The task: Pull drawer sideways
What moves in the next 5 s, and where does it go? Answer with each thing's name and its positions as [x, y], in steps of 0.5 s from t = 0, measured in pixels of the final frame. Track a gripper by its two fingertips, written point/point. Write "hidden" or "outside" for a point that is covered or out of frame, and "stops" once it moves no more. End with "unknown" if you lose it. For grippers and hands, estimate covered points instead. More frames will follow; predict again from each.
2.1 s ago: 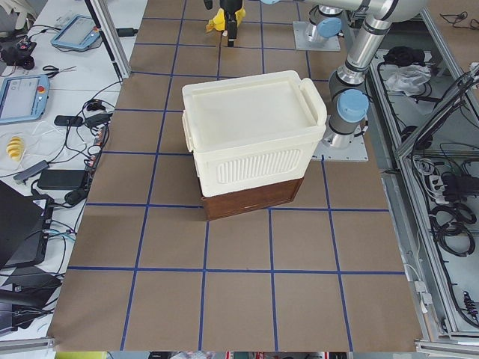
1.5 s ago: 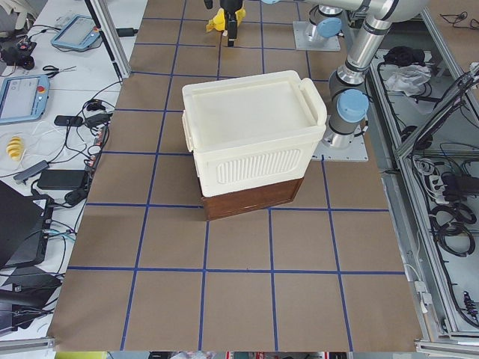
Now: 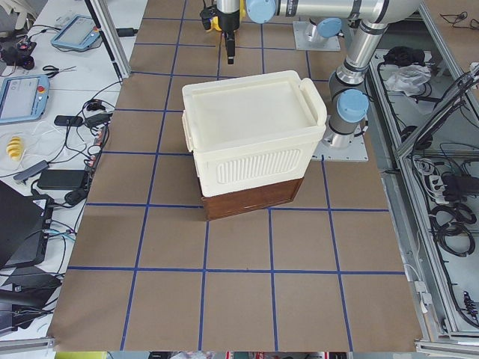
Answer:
black robot gripper: [231, 64]/[231, 57] [233, 80]/[233, 74] [233, 92]/[232, 86] [232, 102]/[231, 95] [230, 110]/[230, 103] [230, 115]/[229, 109] [230, 119]/[229, 112] [230, 122]/[230, 115] stops

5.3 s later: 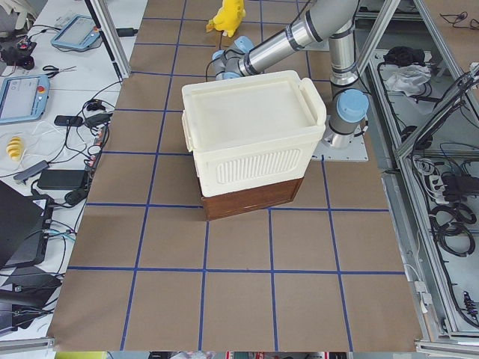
black robot gripper: [231, 119]/[230, 115] [230, 118]/[230, 114] [230, 115]/[229, 111] [230, 113]/[229, 109] [229, 111]/[228, 108] [229, 110]/[228, 106] stops

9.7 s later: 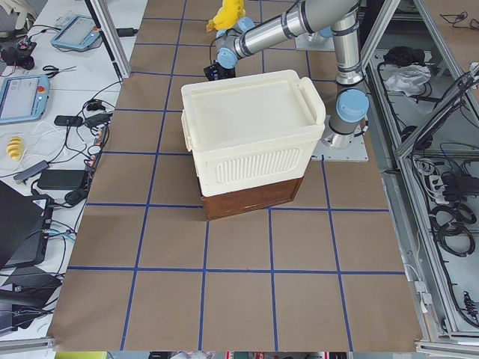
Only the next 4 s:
black robot gripper: [228, 98]/[227, 94] [228, 98]/[226, 93] [228, 97]/[226, 91] [228, 87]/[224, 83] [229, 76]/[224, 74] [237, 62]/[235, 57] [240, 54]/[239, 47] [235, 53]/[235, 46] [231, 52]/[231, 45]

